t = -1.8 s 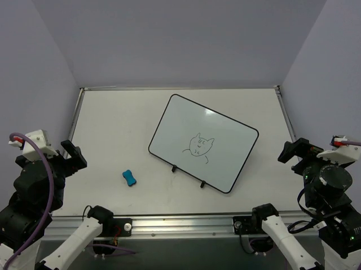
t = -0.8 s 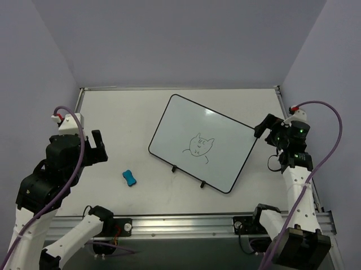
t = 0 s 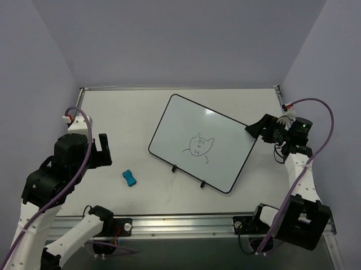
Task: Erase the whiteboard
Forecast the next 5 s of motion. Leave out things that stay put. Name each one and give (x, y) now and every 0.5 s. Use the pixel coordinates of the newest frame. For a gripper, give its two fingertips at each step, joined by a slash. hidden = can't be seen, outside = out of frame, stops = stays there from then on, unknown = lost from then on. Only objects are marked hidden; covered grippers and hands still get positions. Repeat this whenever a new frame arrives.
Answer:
robot's left gripper: (85, 151)/(110, 150) (85, 153)/(110, 152) (86, 156)/(111, 155) (88, 157)/(112, 154) (94, 167)/(115, 158) (104, 174)/(122, 163) (110, 170)/(127, 159) (115, 181)/(129, 171) (122, 179)/(136, 170) (124, 181)/(134, 174) (125, 180)/(133, 175)
robot's right gripper: (247, 128)/(258, 131) (244, 131)/(252, 133) (244, 133)/(250, 133) (242, 132)/(246, 131) (243, 133)/(249, 132) (244, 134)/(250, 133) stops

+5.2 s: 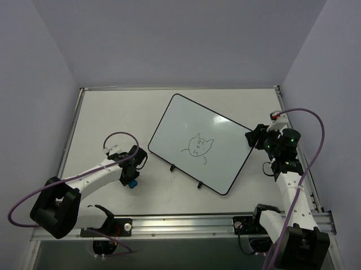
blue bone-shaped eraser: (130, 181) (147, 167) (182, 139) (187, 139) (191, 141) (199, 144) (207, 143) (188, 134) (197, 139) (208, 140) (202, 136)
robot's left gripper: (126, 180)/(132, 177) (147, 155)/(148, 154) (183, 138)/(184, 139) (189, 135)/(189, 135) (190, 139)/(190, 139) (201, 143)/(201, 143) (208, 143)/(209, 143) (186, 131)/(187, 131) (197, 138)/(198, 138) (208, 139)/(209, 140) (202, 135)/(202, 135)

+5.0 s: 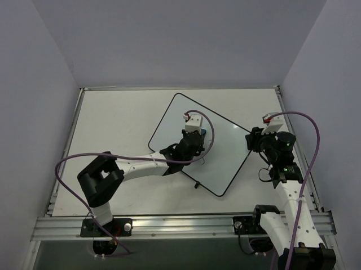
blue bone-shaped eraser: (201, 136) (196, 135) (206, 141) (210, 144) (209, 147) (208, 147) (207, 149) (205, 151) (203, 153) stops
robot's left gripper: (200, 134)/(201, 134) (193, 132)/(194, 132) (207, 142)/(208, 142) (209, 144)/(210, 144) (208, 147)/(208, 147) (208, 148)/(208, 148) (205, 149)/(206, 149) (205, 150)/(205, 150) (202, 152)/(203, 152) stops
robot's right gripper: (247, 135)/(254, 134) (246, 134)/(253, 133) (245, 133)/(251, 132) (244, 133)/(251, 132) (247, 133)/(258, 133) (250, 135)/(261, 137) (246, 137)/(253, 138) (247, 131)/(257, 132) (231, 121)/(238, 119) (227, 119)/(232, 117) (224, 127)/(225, 126)

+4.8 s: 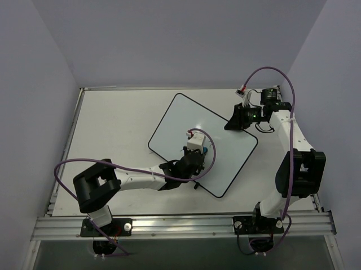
blue bone-shaped eraser: (203, 153) (202, 153) (210, 140) (202, 143) (210, 140) (217, 148) (201, 144) (186, 141) (199, 136) (193, 137) (183, 144)
robot's left gripper: (202, 152)/(203, 153) (201, 152)/(202, 152) (209, 138)/(210, 139) (201, 142)/(202, 142) (210, 139)/(211, 140) (214, 147)/(215, 147) (176, 134)/(177, 134) (185, 140)/(186, 140) (201, 135)/(201, 136) (194, 136)/(194, 136) (183, 144)/(184, 144)

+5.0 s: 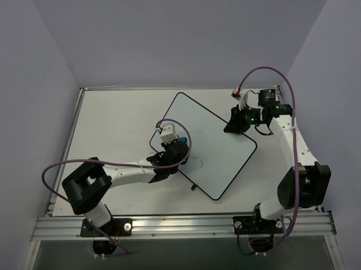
blue bone-shaped eraser: (183, 144) (182, 148) (189, 160) (201, 162) (209, 164) (199, 157) (172, 148) (171, 152) (168, 154) (156, 152) hidden
robot's left gripper: (183, 144)/(184, 144) (182, 150)/(183, 150) (192, 160)/(193, 160) (204, 163)/(205, 163) (220, 169)/(220, 169) (194, 153)/(195, 153) (170, 149)/(171, 149) (169, 153)/(170, 153) (172, 154)/(172, 154) (143, 156)/(144, 155) (124, 173)/(124, 172)
robot's right gripper: (225, 129)/(226, 128) (225, 130)/(226, 129) (225, 129)/(226, 128) (226, 128)/(227, 127) (225, 127)/(226, 126) (225, 127)/(226, 126) (224, 128)/(226, 126) (224, 128)/(225, 126) (223, 128)/(230, 122) (226, 123)/(241, 114) (265, 100)/(289, 104)

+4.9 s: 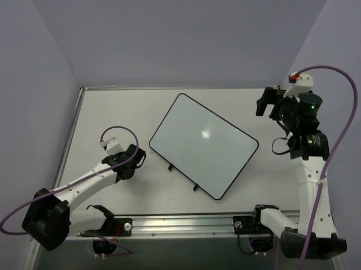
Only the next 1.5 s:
robot's left gripper: (124, 169)/(124, 169) (118, 172)/(135, 162) (93, 143)/(116, 135) (58, 158)/(83, 147)
robot's right gripper: (258, 100)/(282, 102) (266, 118)/(291, 123) (281, 138)/(309, 144) (296, 148)/(326, 157)

